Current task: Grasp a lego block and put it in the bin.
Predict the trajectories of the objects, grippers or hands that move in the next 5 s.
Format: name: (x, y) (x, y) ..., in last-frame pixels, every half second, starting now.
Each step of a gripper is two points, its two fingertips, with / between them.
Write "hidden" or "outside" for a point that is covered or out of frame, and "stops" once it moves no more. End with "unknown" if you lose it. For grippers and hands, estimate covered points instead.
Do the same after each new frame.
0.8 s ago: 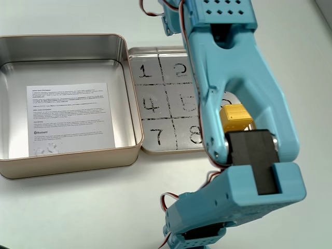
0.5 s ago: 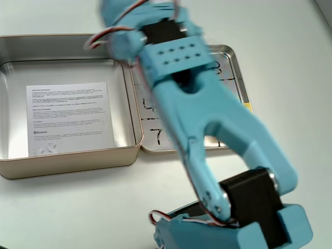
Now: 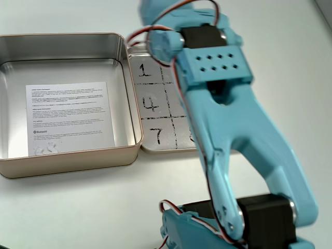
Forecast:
yellow block: hidden (227, 116) (227, 116) (227, 116) (227, 116) (227, 116) (227, 115) (229, 100) (201, 67) (154, 30) (55, 61)
blue robot gripper: (171, 75)/(167, 54) (220, 101)/(219, 75) (225, 110)/(225, 81) (228, 120)/(229, 88) (224, 133)/(228, 98) (223, 139)/(228, 103) (223, 134)/(228, 105) (225, 114)/(229, 91) (200, 82)/(201, 59) (156, 46)/(151, 22) (64, 77)/(51, 55)

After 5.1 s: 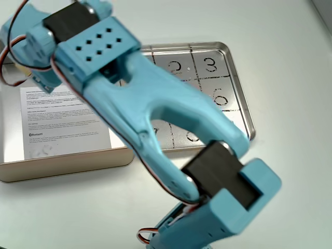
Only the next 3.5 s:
yellow block: (35, 67) (60, 97) (68, 103) stops
blue robot gripper: (46, 84)/(31, 61) (66, 111)/(53, 89) (80, 107)/(61, 81) (83, 57)/(67, 34) outside (175, 48)/(173, 34) (168, 42)/(166, 31) (169, 31)/(167, 22)

